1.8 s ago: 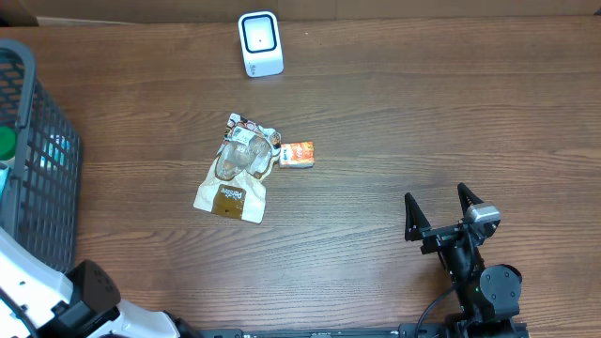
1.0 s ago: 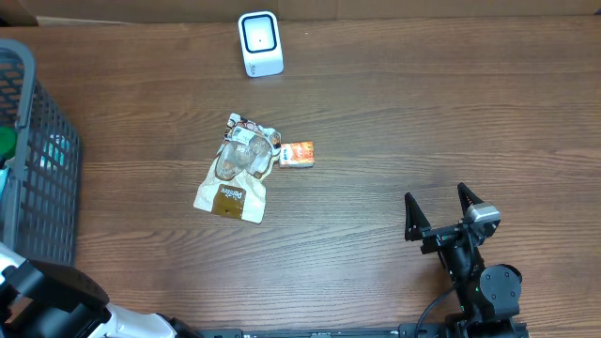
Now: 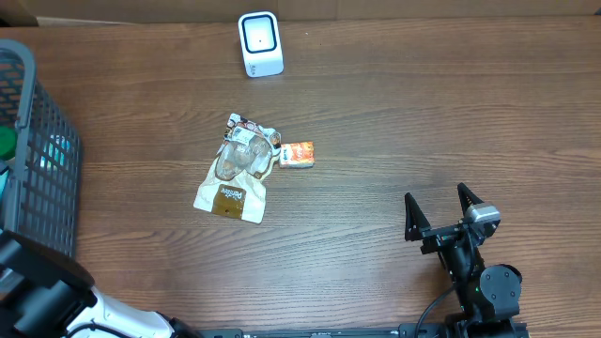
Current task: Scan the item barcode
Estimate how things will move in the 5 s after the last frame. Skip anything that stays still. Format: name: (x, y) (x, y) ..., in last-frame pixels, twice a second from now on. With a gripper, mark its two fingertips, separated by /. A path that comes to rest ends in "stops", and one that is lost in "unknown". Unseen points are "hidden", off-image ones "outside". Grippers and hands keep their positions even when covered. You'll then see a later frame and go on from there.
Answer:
teal wrapped snack packet: (2, 183) hidden hidden hidden hidden hidden hidden (2, 205) hidden hidden (6, 195)
robot's left gripper: outside outside/(2, 182) outside/(10, 190) outside/(4, 194) outside outside outside outside outside/(12, 214) outside/(20, 215) (7, 223)/(7, 223)

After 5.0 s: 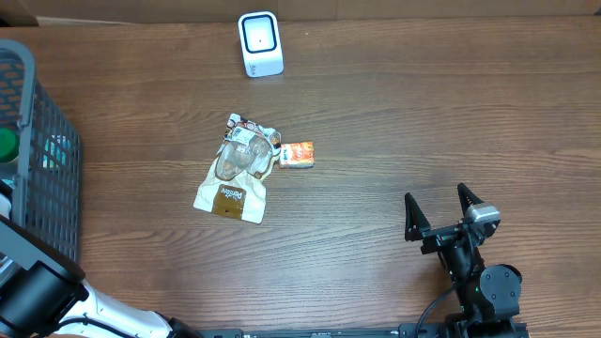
teal wrapped snack packet: (6, 195) (10, 203) (24, 207) (33, 207) (33, 207) (33, 207) (33, 207) (33, 207) (33, 207) (31, 209) (24, 207)
robot's left gripper: (7, 223)/(7, 223) (15, 220)/(15, 220) outside outside outside outside outside outside/(4, 184) (16, 228)/(29, 199) (25, 218)/(30, 207) (28, 215)/(28, 214)

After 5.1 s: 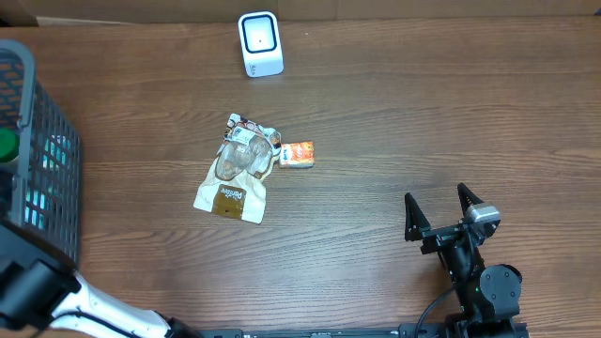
teal wrapped snack packet: (23, 207) (5, 134) (203, 126) (285, 170) (286, 186) stops
small teal tissue pack: (54, 152) (54, 152) hidden (54, 152) (54, 152) (54, 152) (54, 152) (54, 152) (54, 154) (43, 154) (15, 145)
robot's left gripper: (12, 205)/(13, 204) outside (235, 114)/(237, 114) (281, 150)/(284, 150) (263, 131)/(296, 128) (6, 99)/(48, 61) outside (9, 169)/(32, 138) (40, 165)/(64, 141) (55, 157)/(57, 156) (38, 155)/(39, 155)

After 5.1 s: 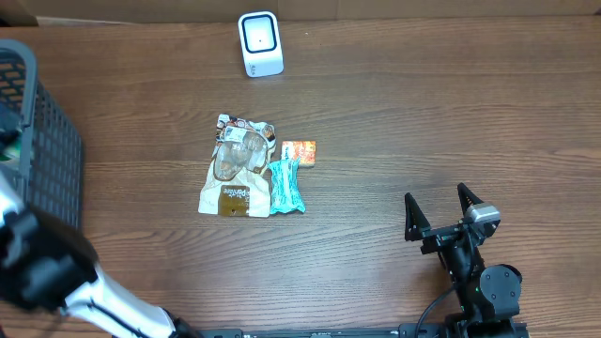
small teal tissue pack: (9, 143) (54, 89) (225, 128) (260, 161) stops
jar with green lid: (6, 149) (6, 149) (6, 149) (6, 149) (6, 149) (6, 149) (6, 149) (6, 149) hidden hidden (63, 106)
robot's left gripper: (12, 140)/(13, 139) (45, 89)/(45, 89) (226, 125)/(226, 125) (241, 153)/(266, 149) (78, 91)/(121, 63) outside outside/(14, 136) outside/(27, 139) (9, 155)/(29, 140) outside (56, 105)/(81, 90)

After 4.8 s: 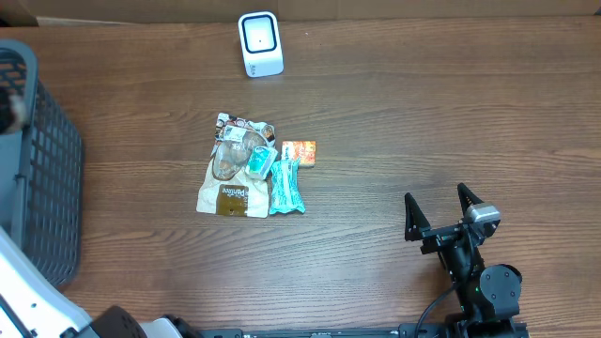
jar with green lid: (7, 110) (146, 101) (193, 153) stops
robot's left gripper: outside/(8, 98) (134, 111)/(161, 103) (180, 154)/(203, 149) (181, 164)/(212, 155) (184, 158)/(221, 147) (107, 101)/(161, 82) outside/(54, 84) outside/(49, 87) stops
robot's right gripper: (409, 198)/(456, 187) (409, 198)/(456, 187) (409, 198)/(456, 187) (409, 198)/(456, 187) (409, 198)/(456, 187) (409, 198)/(456, 187) (409, 198)/(456, 187) (403, 202)/(449, 186) (396, 187)/(440, 165) (365, 155)/(392, 152) (317, 174)/(320, 175)

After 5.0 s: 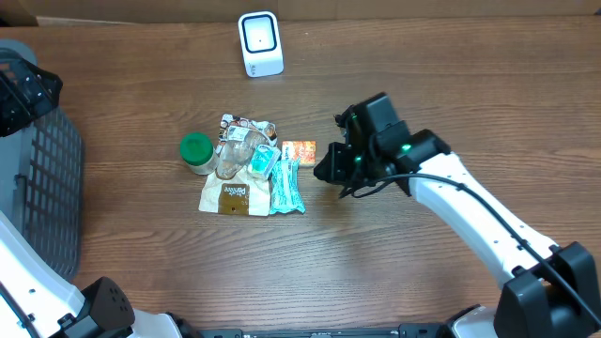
teal wrapped snack packet: (286, 186) (286, 186) (286, 186) (287, 185) (288, 184) (298, 190) (301, 190) (301, 190) (300, 191) (298, 193) (296, 193)
robot's right gripper: (317, 174)/(320, 175) (299, 181)/(299, 181) (289, 183)/(289, 183) (277, 189)/(277, 189) (279, 210)/(279, 210) (323, 212)/(323, 212) (326, 167)/(351, 166) (319, 182)/(340, 177) (312, 187)/(332, 180) (303, 190)/(314, 189) (312, 194)/(312, 194)

